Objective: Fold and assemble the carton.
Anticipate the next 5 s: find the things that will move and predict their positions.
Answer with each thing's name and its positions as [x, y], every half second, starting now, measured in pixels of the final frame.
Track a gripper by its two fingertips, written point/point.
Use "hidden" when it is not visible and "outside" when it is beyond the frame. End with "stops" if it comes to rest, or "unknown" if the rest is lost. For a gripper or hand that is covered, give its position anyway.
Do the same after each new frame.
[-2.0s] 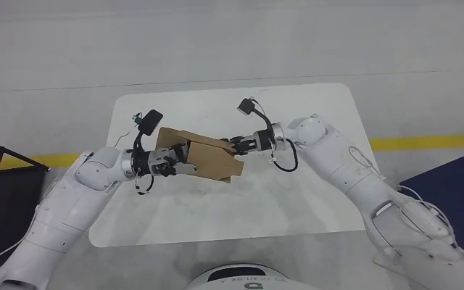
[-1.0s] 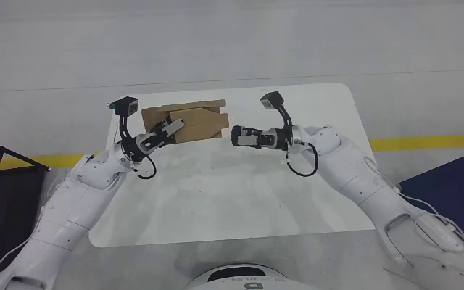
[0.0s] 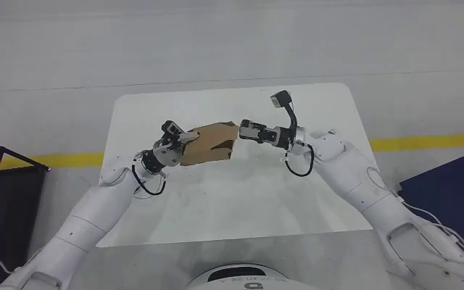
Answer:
brown cardboard carton: [208, 143] [216, 137] [216, 132] [214, 128] [211, 122] [214, 123] [214, 125] [210, 126] [212, 131] [210, 132] [207, 132]
robot's left gripper: [202, 134]/[201, 134] [211, 126]/[211, 126] [210, 120]/[210, 120] [207, 116]/[207, 116] [204, 110]/[204, 110] [209, 115]/[208, 115] [210, 115]/[210, 115] [201, 112]/[200, 112] [206, 122]/[206, 122] [203, 122]/[203, 121] [198, 122]/[198, 121]
robot's right gripper: [242, 131]/[237, 127] [234, 134]/[233, 128] [231, 128]/[239, 123] [235, 125]/[240, 119] [242, 130]/[247, 116] [241, 121]/[246, 110] [231, 122]/[237, 110] [251, 118]/[253, 109] [227, 127]/[234, 115] [229, 120]/[236, 108] [251, 108]/[254, 101]

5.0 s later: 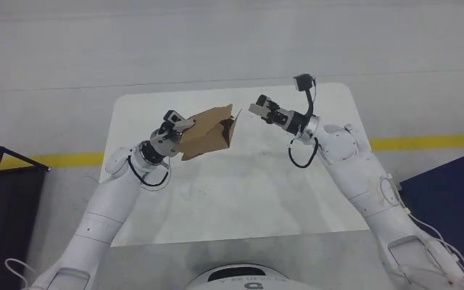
robot's left gripper: [198, 122]/[198, 121] [202, 124]/[201, 123] [202, 121]/[201, 121] [199, 122]/[199, 122] [201, 123]/[201, 123] [202, 126]/[202, 126] [205, 128]/[205, 128] [207, 125]/[206, 125] [201, 121]/[201, 120] stops
robot's right gripper: [251, 108]/[254, 101] [245, 118]/[246, 103] [229, 135]/[237, 113] [233, 127]/[242, 110] [228, 129]/[237, 111] [230, 127]/[237, 111] [226, 142]/[230, 118] [228, 147]/[229, 120] [239, 125]/[242, 108] [235, 128]/[238, 112] [222, 130]/[229, 112]

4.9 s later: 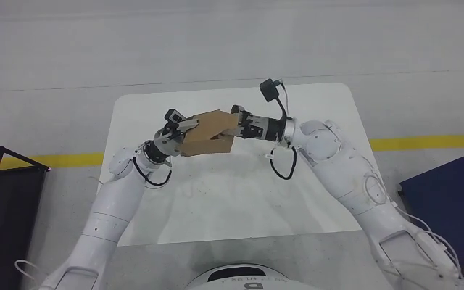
robot's right gripper: [222, 130]/[228, 113] [240, 126]/[243, 106] [242, 127]/[244, 110] [232, 128]/[237, 114] [222, 131]/[229, 118] [219, 126]/[223, 120] [239, 131]/[243, 112] [232, 134]/[240, 114] [235, 144]/[244, 114] [229, 137]/[240, 114] [224, 139]/[236, 116]

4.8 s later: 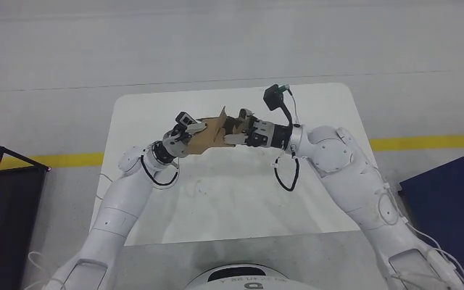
brown cardboard carton: [213, 132] [211, 129] [200, 120] [186, 109] [191, 106] [205, 100] [219, 94] [229, 94] [231, 94] [226, 94] [223, 93]
robot's left gripper: [210, 126]/[209, 126] [203, 119]/[202, 118] [186, 108]/[185, 108] [176, 103]/[176, 103] [176, 103]/[176, 103] [178, 99]/[177, 99] [217, 88]/[217, 88] [223, 87]/[223, 87] [228, 86]/[228, 86] [228, 83]/[227, 82] [225, 83]/[225, 83]
robot's right gripper: [224, 139]/[236, 117] [238, 141]/[241, 117] [243, 140]/[245, 112] [242, 144]/[246, 115] [242, 144]/[246, 115] [244, 140]/[248, 113] [268, 112]/[280, 84] [256, 114]/[265, 88] [244, 125]/[251, 91] [235, 132]/[242, 94] [228, 133]/[235, 94]

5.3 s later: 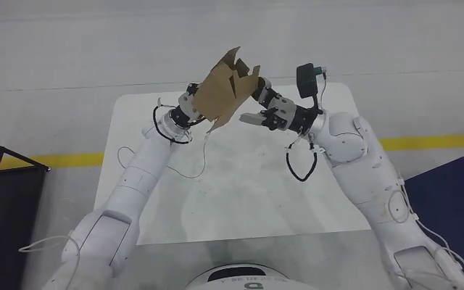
brown cardboard carton: [225, 88] [232, 90] [234, 93] [232, 94] [233, 98] [232, 103] [231, 104] [230, 102] [230, 95] [228, 92] [227, 92]
robot's left gripper: [219, 80]/[219, 79] [225, 82]/[225, 82] [227, 86]/[227, 85] [226, 86]/[225, 85] [228, 89]/[227, 88] [229, 90]/[229, 89] [230, 88]/[230, 88] [230, 86]/[230, 85] [229, 81]/[228, 80] [226, 74]/[225, 74] [228, 77]/[228, 76]
robot's right gripper: [242, 120]/[251, 84] [275, 85]/[296, 67] [273, 84]/[295, 70] [258, 88]/[279, 69] [257, 83]/[280, 65] [247, 95]/[271, 72] [238, 100]/[263, 74] [233, 100]/[263, 74] [236, 91]/[269, 64] [287, 72]/[313, 59] [269, 79]/[293, 63]

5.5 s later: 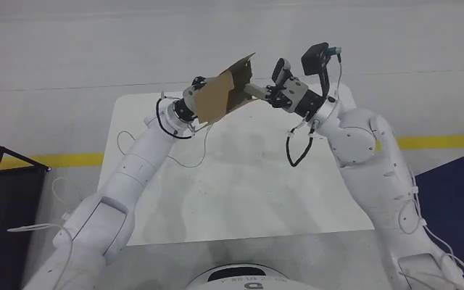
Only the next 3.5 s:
brown cardboard carton: [225, 91] [228, 88] [231, 85] [227, 88] [223, 91] [224, 90] [227, 85] [231, 79]
robot's left gripper: [228, 77]/[227, 76] [225, 76]/[225, 75] [223, 75]/[222, 74] [223, 75]/[222, 75] [223, 74]/[223, 74] [225, 71]/[224, 70] [221, 65]/[221, 65] [225, 67]/[225, 67]
robot's right gripper: [245, 91]/[272, 65] [252, 79]/[281, 57] [274, 56]/[304, 39] [264, 77]/[297, 51] [233, 88]/[266, 56] [231, 80]/[270, 48] [278, 52]/[312, 33] [265, 69]/[295, 53]

